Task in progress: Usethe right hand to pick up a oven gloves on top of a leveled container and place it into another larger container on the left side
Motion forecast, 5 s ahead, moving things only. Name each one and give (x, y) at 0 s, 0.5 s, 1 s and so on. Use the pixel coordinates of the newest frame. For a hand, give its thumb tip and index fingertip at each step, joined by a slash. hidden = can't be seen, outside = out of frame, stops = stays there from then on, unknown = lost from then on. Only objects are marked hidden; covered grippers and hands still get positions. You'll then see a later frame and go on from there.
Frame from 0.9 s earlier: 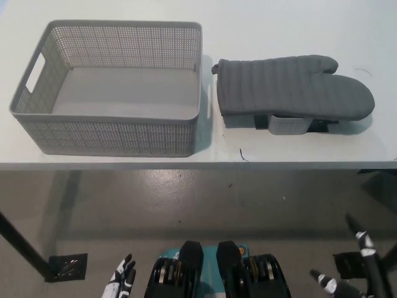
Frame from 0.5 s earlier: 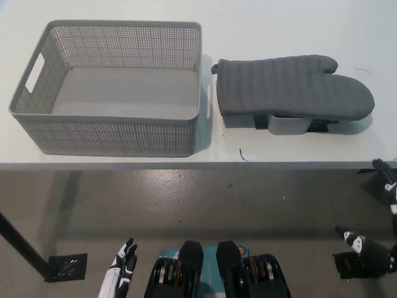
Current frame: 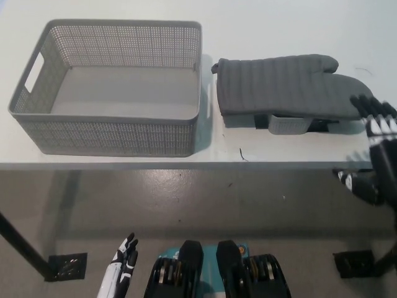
grey oven glove: (290, 88) (290, 88) (290, 88) (290, 88) (295, 74) (304, 23) hidden (141, 2) (127, 40) (116, 83) (116, 107)
left robot hand: (136, 251)/(133, 233) (133, 246)/(131, 225) (134, 246)/(132, 225) (135, 246)/(133, 225) (135, 247)/(133, 226) (139, 247)/(136, 225) (142, 248)/(138, 225) (142, 249)/(138, 226) (143, 250)/(140, 227) (146, 252)/(142, 227) (147, 252)/(143, 228)
right robot hand: (334, 171)/(352, 98) (318, 125)/(320, 60) (331, 117)/(323, 76) (331, 115)/(324, 70) (328, 112)/(323, 89) (337, 61)/(334, 35) (311, 11)/(307, 5) (215, 18)/(210, 2) (175, 43)/(160, 1) (159, 56)/(144, 0) outside

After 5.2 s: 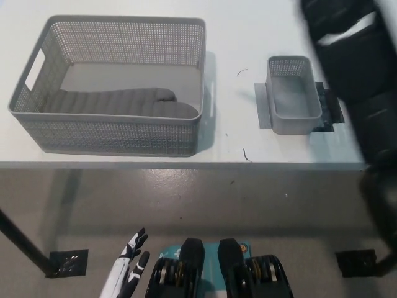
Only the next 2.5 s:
left robot hand: (146, 252)/(144, 228) (140, 249)/(138, 225) (120, 227)/(124, 191) (109, 208)/(115, 170) (103, 212)/(108, 175) (96, 224)/(100, 191)
right robot hand: outside outside (336, 202)/(391, 114) (282, 235)/(326, 166) (274, 243)/(314, 182) (279, 248)/(319, 188)

